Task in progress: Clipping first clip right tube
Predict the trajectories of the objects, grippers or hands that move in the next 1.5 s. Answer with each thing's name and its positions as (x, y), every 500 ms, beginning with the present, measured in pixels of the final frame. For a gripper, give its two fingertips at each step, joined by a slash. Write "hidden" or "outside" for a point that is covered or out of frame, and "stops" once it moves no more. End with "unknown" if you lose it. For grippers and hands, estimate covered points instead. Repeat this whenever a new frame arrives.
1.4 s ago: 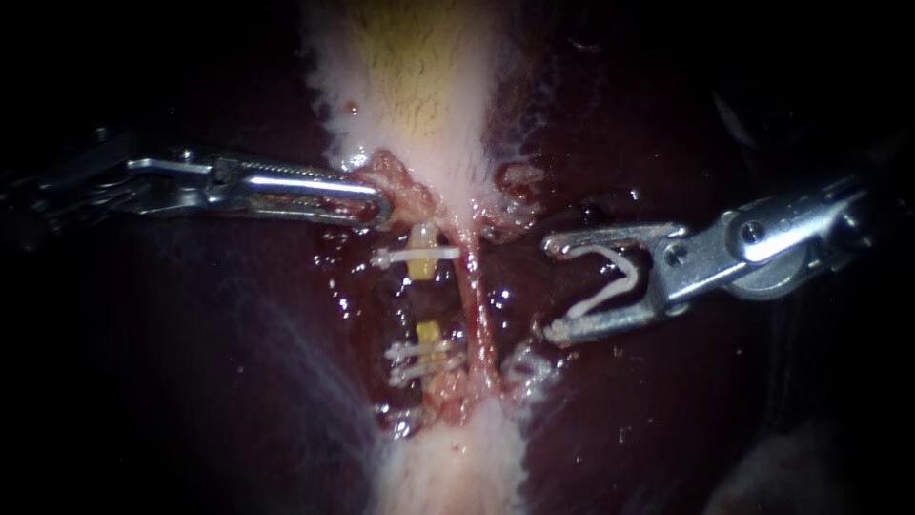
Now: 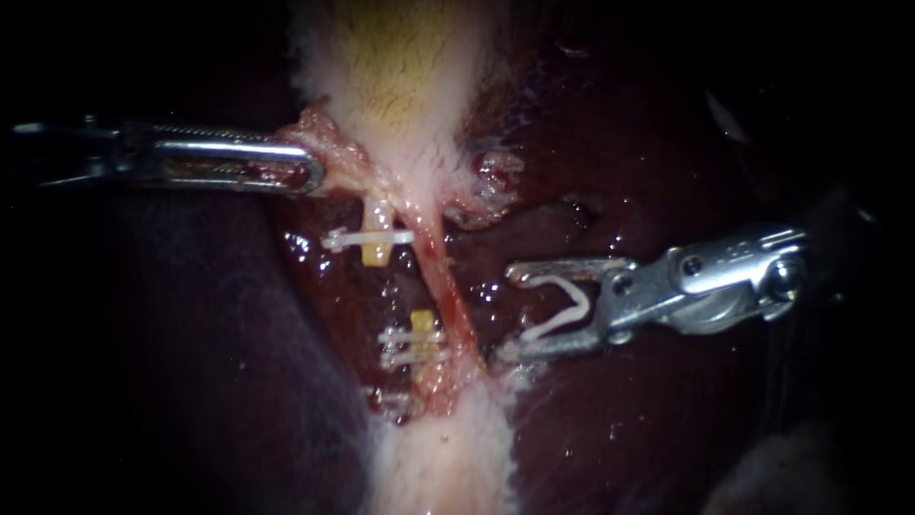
white surgical clip: (556, 305) (482, 336) (450, 365) (448, 397)
thin red tube: (445, 296) (439, 292) (436, 297) (432, 315)
clipped yellow duct stump: (422, 346) (417, 347) (403, 367) (394, 399)
right gripper: (509, 273)/(499, 353) (444, 307)/(424, 386) (408, 338)/(395, 415) (397, 372)/(394, 449)

